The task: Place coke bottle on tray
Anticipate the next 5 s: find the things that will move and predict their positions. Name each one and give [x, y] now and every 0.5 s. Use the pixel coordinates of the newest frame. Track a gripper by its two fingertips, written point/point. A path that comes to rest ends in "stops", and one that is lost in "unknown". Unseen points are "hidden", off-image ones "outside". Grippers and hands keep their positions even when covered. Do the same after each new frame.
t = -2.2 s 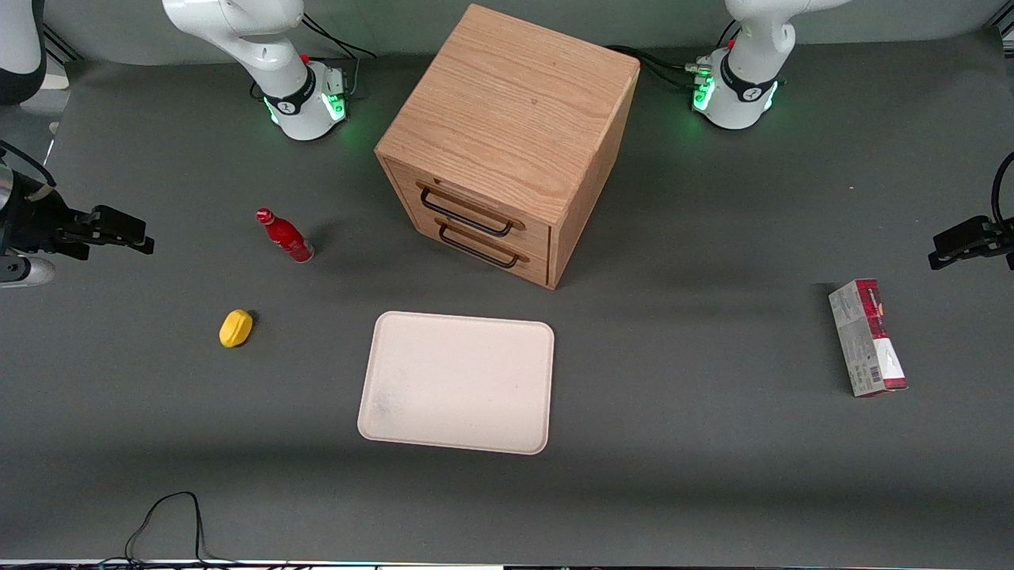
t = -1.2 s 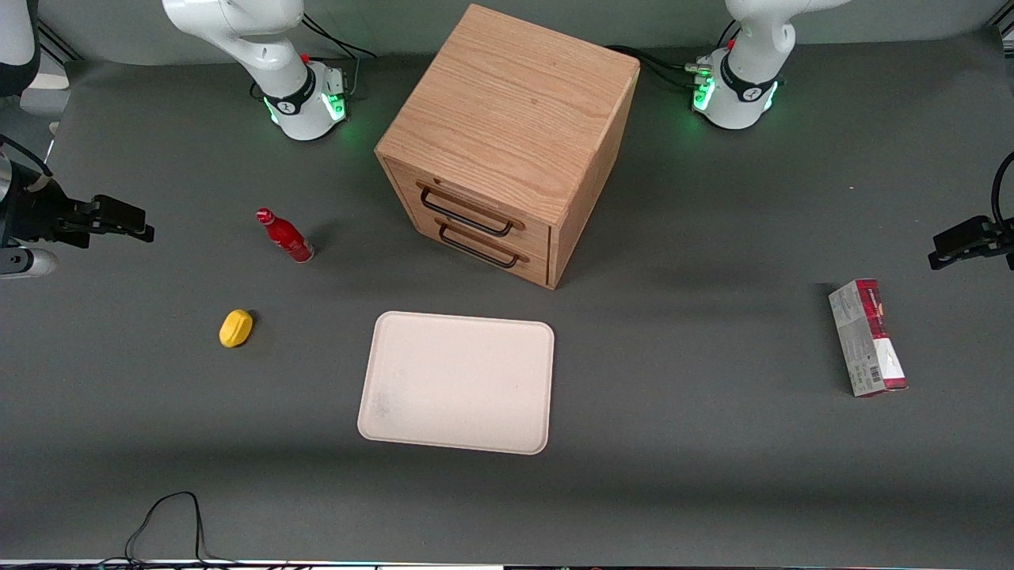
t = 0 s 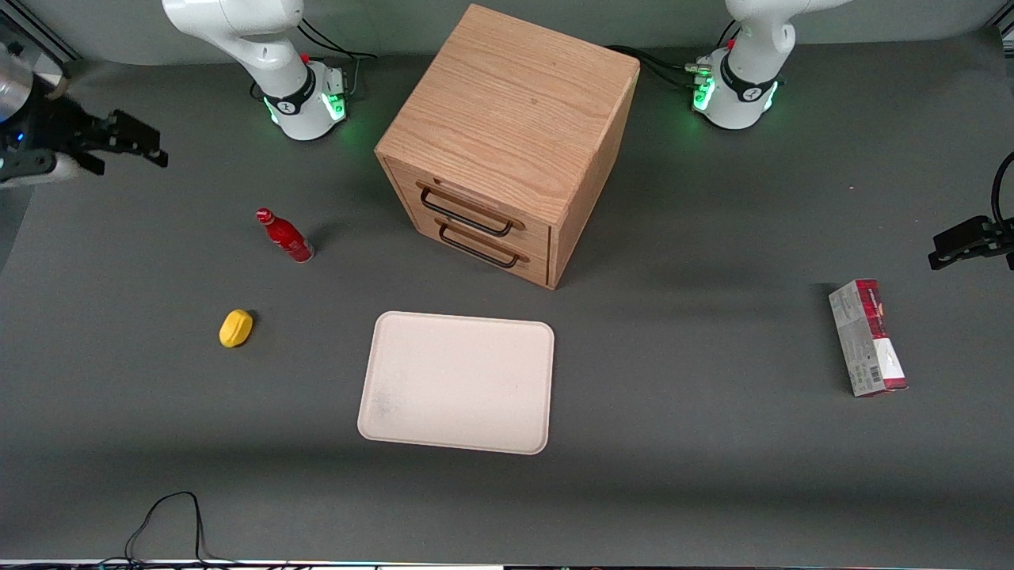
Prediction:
red coke bottle: [285, 236] [285, 236] [285, 236] [285, 236] [285, 236] [285, 236] [285, 236] [285, 236] [285, 236] [283, 236] [261, 235]
gripper: [108, 167]/[166, 159] [147, 146]/[199, 139] [176, 174]/[225, 168] [212, 203]/[256, 198] [228, 212]/[271, 208] [242, 218]/[283, 215] [245, 220]/[286, 217] [253, 221]/[283, 219] [263, 222]/[276, 221] [262, 222]/[275, 221] [236, 218]/[250, 217]

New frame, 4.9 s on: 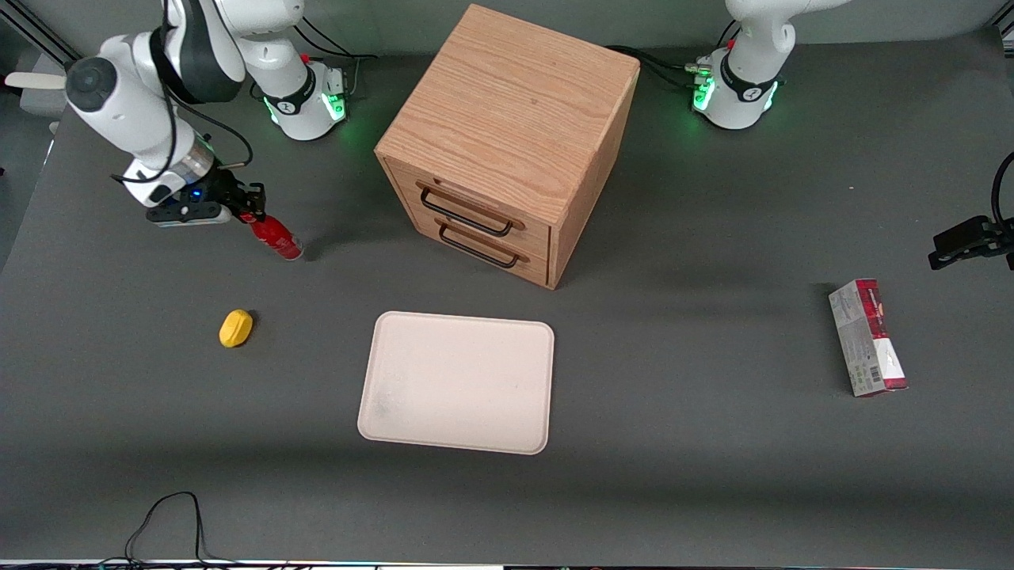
red coke bottle: [272, 234] [229, 237] [199, 281] [231, 333] [293, 376] [342, 391] [364, 394] stops
gripper: [247, 219]/[261, 218] [196, 220]/[212, 219] [157, 269]/[175, 269] [177, 328]/[195, 331] [261, 372]/[278, 376] [321, 384]/[337, 389] [335, 389]/[351, 394] [343, 391]/[358, 396] [347, 393]/[362, 399] [343, 391]/[369, 402] [333, 388]/[377, 405]

